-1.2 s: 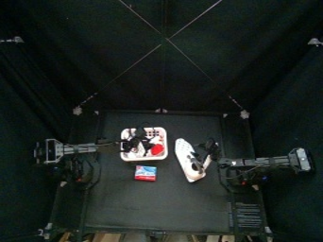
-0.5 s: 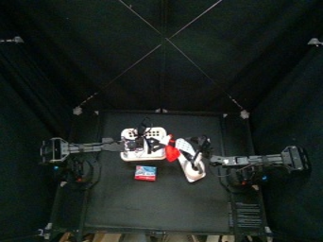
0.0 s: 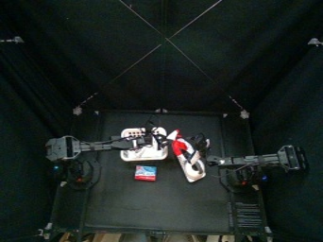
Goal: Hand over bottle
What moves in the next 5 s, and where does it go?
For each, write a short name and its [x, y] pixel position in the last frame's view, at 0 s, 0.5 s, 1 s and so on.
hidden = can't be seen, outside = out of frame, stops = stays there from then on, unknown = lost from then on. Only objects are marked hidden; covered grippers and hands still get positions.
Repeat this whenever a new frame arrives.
red and white soft item: [177, 143] [179, 144] [180, 145] [181, 145] [182, 145] [182, 145] [182, 145] [183, 145] [186, 148] [187, 158] [186, 160]
robot's left gripper: [168, 141] [172, 143] [172, 144] [173, 144] [174, 146] [174, 146] [174, 146] [173, 147] [167, 147] [160, 168] [165, 167]
robot's right gripper: [186, 147] [184, 148] [186, 146] [185, 147] [184, 145] [182, 146] [182, 146] [182, 146] [187, 147] [187, 156] [188, 154]

